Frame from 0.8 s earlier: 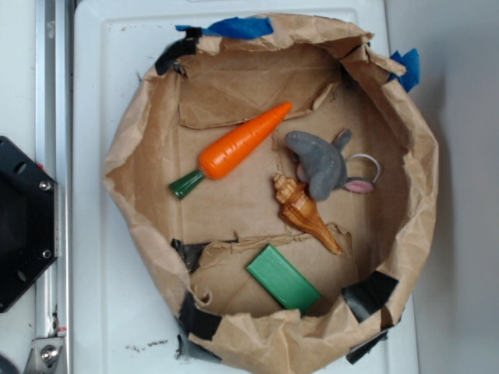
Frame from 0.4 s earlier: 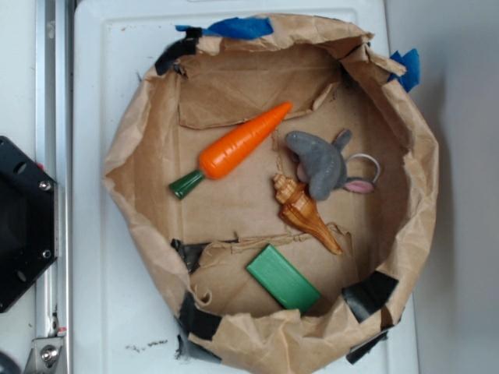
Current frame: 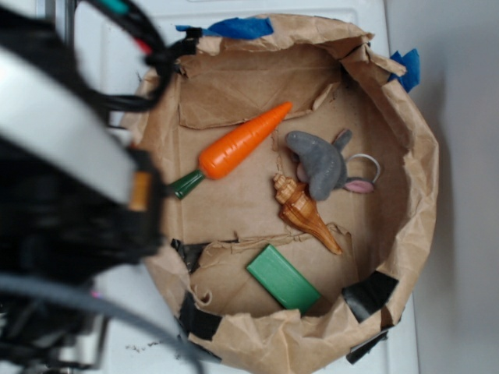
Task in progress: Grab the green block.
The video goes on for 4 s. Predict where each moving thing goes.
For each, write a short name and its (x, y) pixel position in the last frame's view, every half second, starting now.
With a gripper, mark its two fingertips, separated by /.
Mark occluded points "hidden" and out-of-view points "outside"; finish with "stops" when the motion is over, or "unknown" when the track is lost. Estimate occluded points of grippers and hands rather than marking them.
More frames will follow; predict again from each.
green block: (284, 280) (284, 280) (284, 280) (284, 280) (285, 281) (283, 287) (274, 286) (265, 278) (256, 236)
gray plush animal: (324, 164) (324, 164) (324, 164) (324, 165) (324, 167) (331, 181) (329, 180) stops
brown spiral seashell: (302, 210) (302, 210) (302, 210) (302, 210) hidden hidden hidden (283, 180) (280, 183)
robot's right gripper: (107, 189)/(86, 312) (225, 200)/(190, 300) (262, 158)/(234, 240) (275, 190)/(245, 261) (303, 234)/(267, 298) (302, 260)/(263, 317) (279, 273)/(252, 317) (268, 256)/(244, 302) (239, 205)/(228, 270)

